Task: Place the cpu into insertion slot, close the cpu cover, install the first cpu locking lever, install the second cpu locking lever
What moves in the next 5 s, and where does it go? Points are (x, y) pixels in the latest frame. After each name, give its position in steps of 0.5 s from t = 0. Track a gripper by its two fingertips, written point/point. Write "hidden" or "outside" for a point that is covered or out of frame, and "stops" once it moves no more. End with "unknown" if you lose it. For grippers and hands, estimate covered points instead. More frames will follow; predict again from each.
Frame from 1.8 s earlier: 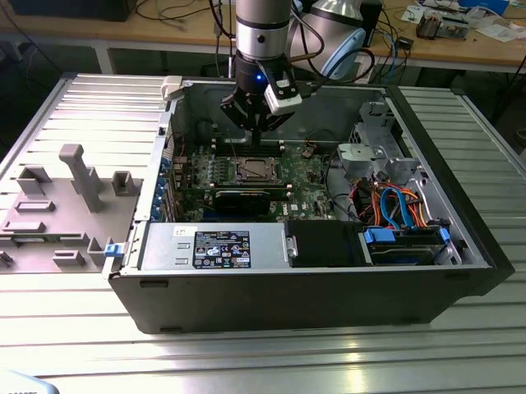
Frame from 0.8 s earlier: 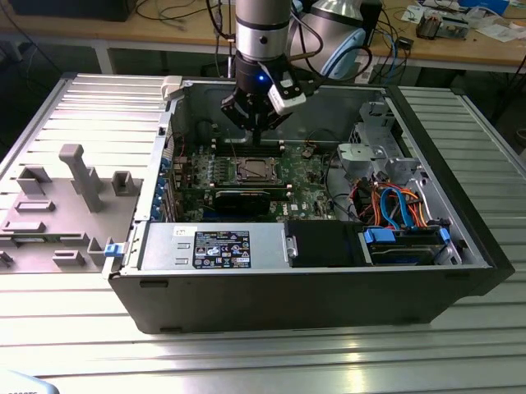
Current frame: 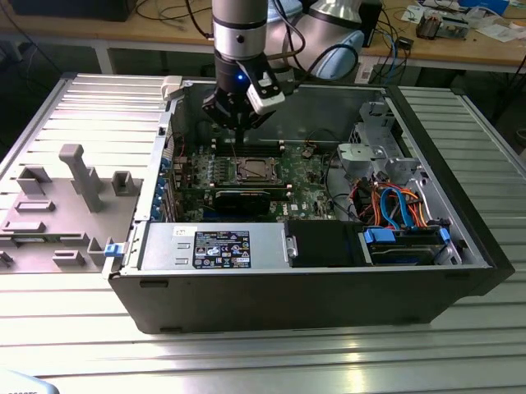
metal cpu locking lever: (232, 143) (232, 143) (233, 143) (234, 143) (236, 142) (240, 144) (245, 146) (250, 148) stops
gripper: (241, 144)/(241, 144) (234, 143)/(233, 143) (224, 135)/(224, 135) (228, 135)/(228, 135) (231, 135)/(231, 135) (235, 135)/(234, 135) (239, 135)/(238, 135) (242, 135)/(242, 135) (245, 135)/(244, 135) (248, 135)/(248, 135) (248, 140)/(248, 140)

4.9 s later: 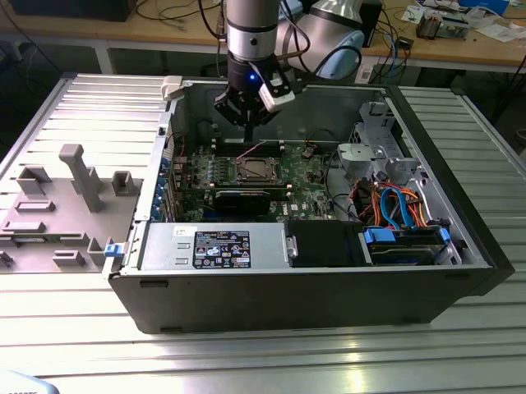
gripper: (248, 139)/(248, 139) (247, 142)/(247, 142) (246, 146)/(246, 146) (245, 149)/(244, 149) (244, 151)/(244, 151) (247, 154)/(247, 154) (255, 156)/(255, 156) (259, 156)/(259, 156) stops

